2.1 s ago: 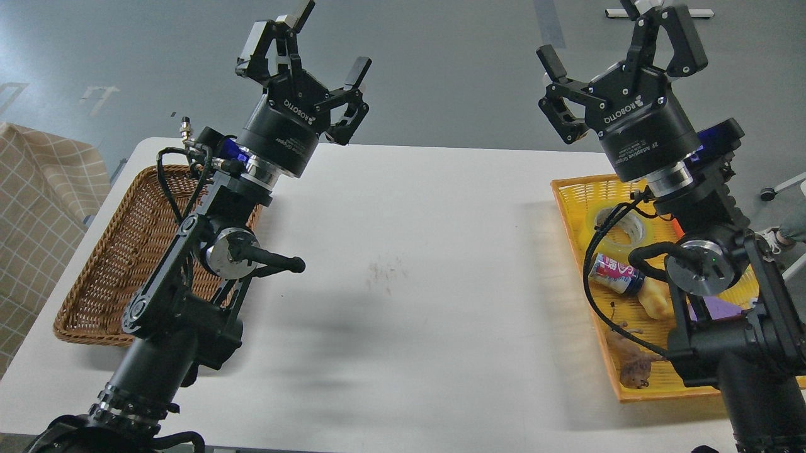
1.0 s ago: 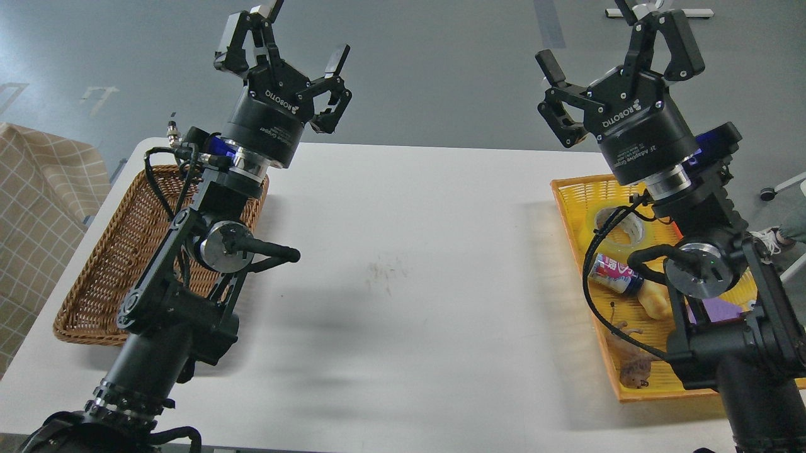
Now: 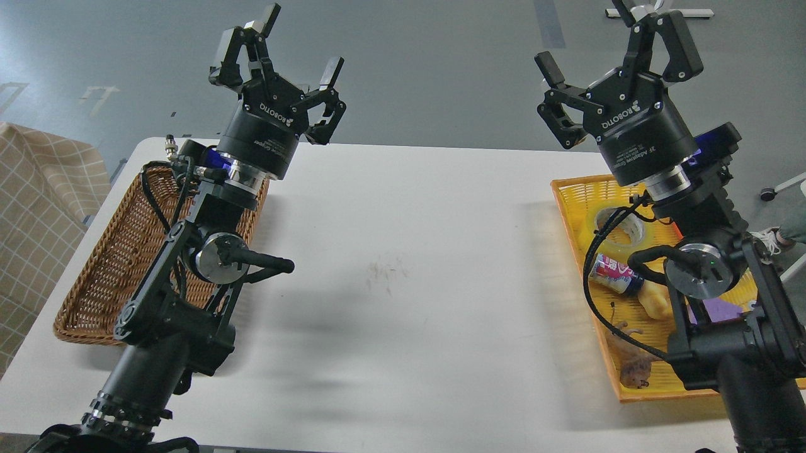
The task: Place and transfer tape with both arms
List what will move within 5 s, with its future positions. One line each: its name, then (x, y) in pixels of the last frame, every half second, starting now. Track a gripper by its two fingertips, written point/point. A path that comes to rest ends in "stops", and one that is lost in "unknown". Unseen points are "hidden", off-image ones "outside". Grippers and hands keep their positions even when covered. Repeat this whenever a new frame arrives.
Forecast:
robot's left gripper: (273, 8)/(333, 56) (277, 13)/(335, 61) (269, 6)/(328, 55) (263, 9)/(323, 57) (257, 15)/(316, 63) (253, 23)/(313, 70) (253, 27)/(312, 73) (252, 33)/(310, 79) (251, 33)/(309, 79) (251, 34)/(308, 80) (248, 39)/(306, 84)
robot's right gripper: outside/(545, 49) outside/(546, 50) (611, 20)/(573, 77) (693, 3)/(673, 54) outside/(697, 25) (652, 86)/(699, 96) (649, 147)/(692, 156) (644, 185)/(686, 194) (637, 206)/(681, 209) (632, 215)/(674, 216) (617, 223)/(659, 221)

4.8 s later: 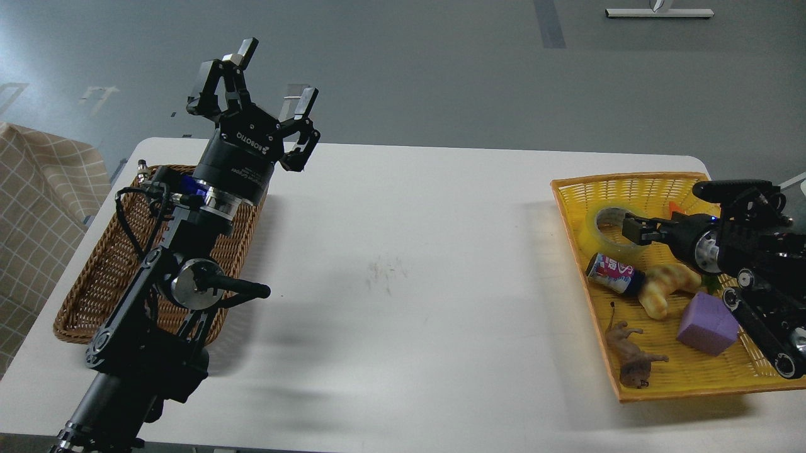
yellow tape roll: (617, 232) (617, 232) (617, 232) (617, 232) (631, 218) (636, 175) (563, 139) (462, 177) (417, 237) (409, 263) (407, 274)
robot's left gripper: (251, 41)/(308, 86) (248, 38)/(305, 83) (247, 37)/(305, 82) (245, 39)/(303, 84) (242, 42)/(300, 86) (243, 43)/(300, 87) (245, 44)/(302, 87) (243, 43)/(301, 87) (237, 43)/(295, 86) stops
robot's right gripper: (625, 220)/(667, 219) (621, 226)/(663, 225) (619, 229)/(654, 230) (626, 227)/(638, 227) (662, 226)/(662, 226) (670, 191)/(670, 191) (608, 119)/(608, 119) (460, 164)/(460, 164) (436, 232)/(436, 232) (428, 247)/(428, 247) (418, 263)/(425, 260)

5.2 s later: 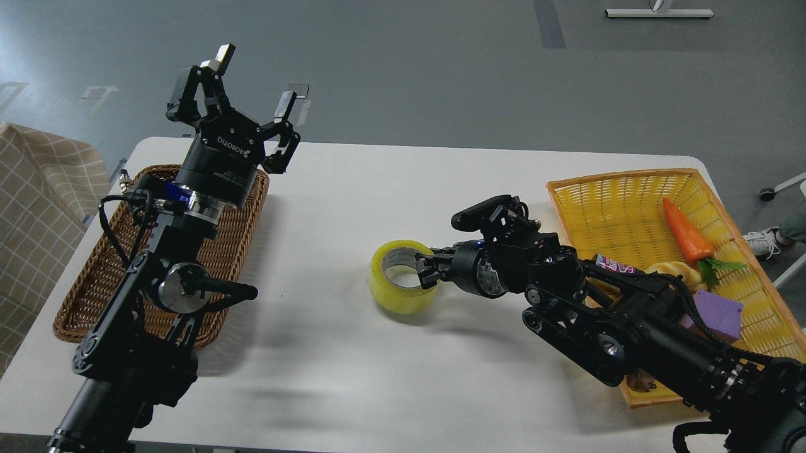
robot's left gripper: (224, 47)/(283, 89) (205, 52)/(266, 92) (207, 50)/(263, 94) (220, 27)/(277, 75) (344, 42)/(350, 83) (442, 191)/(404, 167) (462, 251)/(430, 216) (460, 250)/(428, 216) (427, 244)/(395, 212) (423, 255)/(393, 222) (421, 267)/(392, 235)
robot's right gripper: (413, 264)/(433, 255) (413, 250)/(454, 233) (437, 150)/(485, 141) outside/(556, 51) outside/(592, 12) outside outside outside outside outside outside/(672, 1)

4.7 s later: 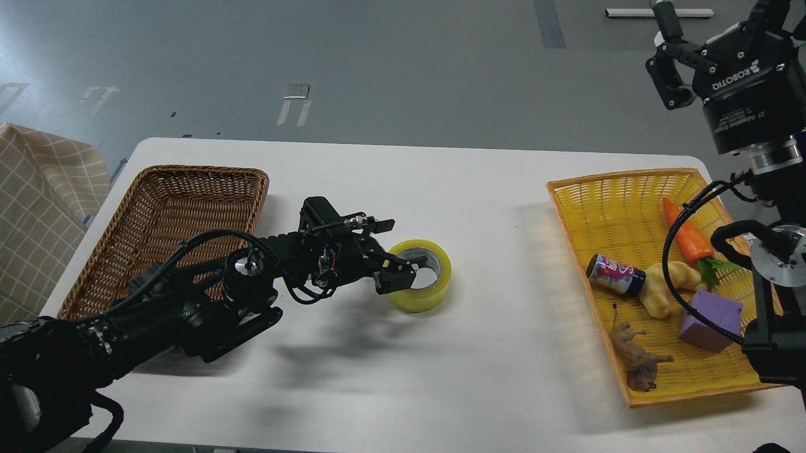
yellow tape roll: (417, 276) (417, 276) (416, 276) (414, 278) (411, 281) (403, 257) (349, 206) (250, 177) (195, 198) (184, 231) (181, 239)
robot's left gripper: (425, 261)/(395, 228) (415, 266)/(386, 234) (414, 265)/(390, 238) (408, 271)/(399, 259) (401, 265)/(395, 258) (404, 242)/(398, 235) (344, 175)/(336, 169) (230, 140)/(220, 134) (170, 185)/(159, 181) (166, 221)/(126, 207) (147, 207)/(100, 202)
robot's right gripper: outside outside/(672, 2) outside/(672, 9) outside/(673, 23) outside/(672, 29) outside/(671, 37) outside/(660, 41) outside/(655, 39) outside/(632, 40) stops

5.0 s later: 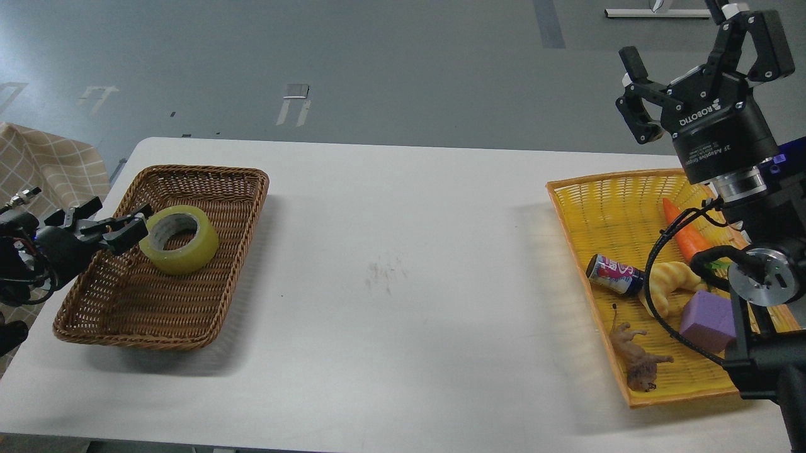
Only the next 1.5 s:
robot's left gripper: (146, 204)/(99, 200) (203, 26)/(184, 57) outside outside
robot's right gripper: outside/(631, 43) outside/(621, 8) outside outside

